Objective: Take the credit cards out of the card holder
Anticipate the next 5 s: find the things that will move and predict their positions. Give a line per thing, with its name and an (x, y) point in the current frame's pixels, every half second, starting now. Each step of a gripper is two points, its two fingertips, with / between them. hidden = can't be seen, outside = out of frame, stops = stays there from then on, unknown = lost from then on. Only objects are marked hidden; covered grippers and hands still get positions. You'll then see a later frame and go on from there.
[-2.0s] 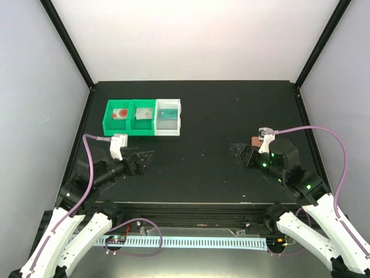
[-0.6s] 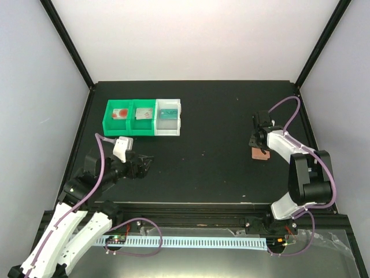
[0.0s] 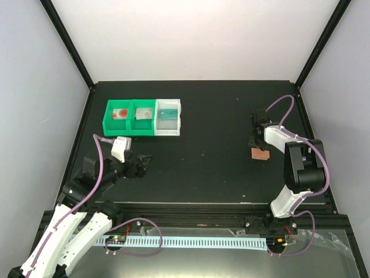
salmon leather card holder: (260, 148) (247, 150) (223, 160) (220, 164) (220, 164) (220, 164) (220, 164) (216, 166) (207, 170) (183, 166) (175, 170)
robot's left gripper: (133, 153)/(152, 157) (130, 152)/(150, 155) (128, 152)/(149, 154) (128, 152)/(148, 154) (129, 152)/(149, 154) (129, 152)/(149, 154) (129, 152)/(149, 154) (129, 153)/(149, 154) (141, 161)/(157, 160) (162, 171)/(171, 166) (167, 167)/(171, 164)
robot's right gripper: (255, 144)/(264, 145) (242, 145)/(250, 146) (217, 158)/(225, 158) (221, 162)/(227, 161) (219, 164)/(224, 163) (219, 163)/(224, 162) (219, 161)/(223, 160) (221, 161)/(221, 161) (209, 165)/(209, 165) (185, 160)/(185, 160) (177, 160)/(177, 160)

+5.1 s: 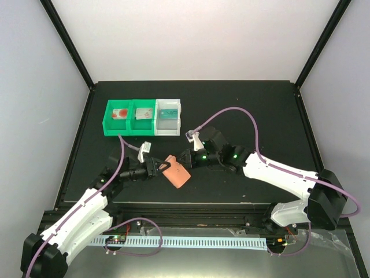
salmon leather card holder: (175, 171) (176, 174) (176, 182) (180, 182) (177, 182) (176, 182) (179, 183) (183, 183) stops
robot's left gripper: (168, 166)/(170, 165) (169, 168)/(170, 168) (167, 176)/(172, 173) (162, 175)/(173, 171) (163, 177)/(173, 173) (165, 180)/(169, 178) stops
robot's right gripper: (177, 160)/(177, 160) (180, 163)/(180, 163) (188, 172)/(188, 172) (189, 174)/(189, 174) (180, 172)/(180, 172) (185, 174)/(185, 174) (203, 173)/(203, 173) (206, 175)/(209, 174) (193, 174)/(202, 174) (185, 179)/(195, 179) (185, 178)/(195, 178)

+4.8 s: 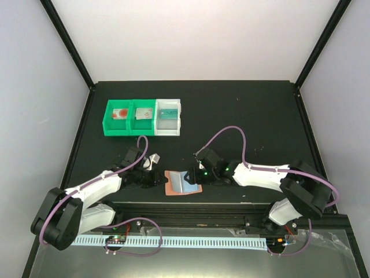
robot's right gripper: (184, 178)/(194, 178) (185, 178)/(195, 179) (186, 177)/(195, 178) (189, 178)/(198, 178) (188, 179)/(195, 179) (188, 179)/(193, 179) (180, 176)/(186, 176) (170, 182)/(177, 182) (181, 178)/(190, 178) (184, 182)/(195, 181) (185, 182)/(196, 181)

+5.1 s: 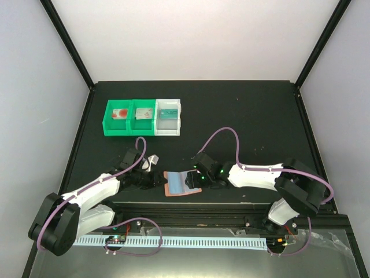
robot's right gripper: (186, 182)/(196, 181) (184, 182)/(195, 181) (184, 182)/(194, 181) (182, 181)/(192, 180) (178, 181)/(187, 180) (179, 181)/(184, 181) (180, 181)/(181, 181) (181, 182)/(187, 182) (185, 180)/(187, 180) (177, 182)/(183, 182) (174, 185)/(179, 185)

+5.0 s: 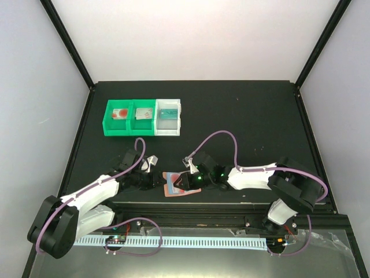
white card with red circles: (177, 183) (177, 184) (177, 184) (177, 184) (176, 184) (176, 184) (176, 184) (178, 183) (187, 176) (189, 165) (185, 161)
robot's left gripper: (165, 183)/(166, 182) (163, 183)/(167, 181) (161, 182)/(167, 179) (164, 182)/(166, 181) (166, 184)/(167, 183) (167, 184)/(167, 184) (166, 184)/(167, 184) (166, 184)/(167, 184) (165, 179)/(170, 177) (168, 168)/(174, 165) (172, 164)/(176, 160)
robot's right gripper: (174, 185)/(179, 185) (181, 185)/(184, 185) (182, 185)/(185, 184) (180, 184)/(183, 184) (178, 184)/(182, 184) (179, 185)/(182, 184) (179, 185)/(182, 185) (182, 184)/(182, 184) (191, 177)/(191, 177) (195, 169)/(195, 169) (189, 161)/(189, 161)

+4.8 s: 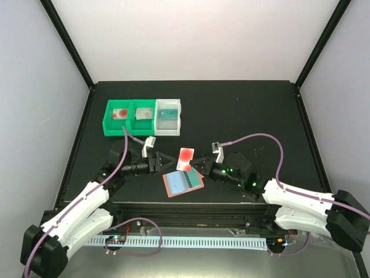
white card with red circles: (185, 159) (184, 165) (183, 172) (183, 178) (183, 183) (185, 177) (186, 161) (181, 153) (178, 150) (175, 147) (168, 138)
robot's left gripper: (171, 163)/(175, 160) (175, 162)/(175, 162) (176, 165)/(176, 165) (176, 179)/(176, 179) (177, 183)/(177, 183) (176, 179)/(177, 182) (169, 161)/(172, 164) (169, 157)/(170, 156) (168, 153)/(168, 153) (167, 154)/(167, 154) (169, 143)/(170, 143)
robot's right gripper: (190, 162)/(190, 162) (185, 163)/(185, 163) (189, 160)/(195, 158) (187, 167)/(194, 159) (184, 177)/(187, 173) (186, 170)/(186, 170) (193, 155)/(193, 155) (191, 146)/(191, 146) (187, 145)/(187, 145) (186, 148)/(187, 149) (196, 155)/(200, 155)

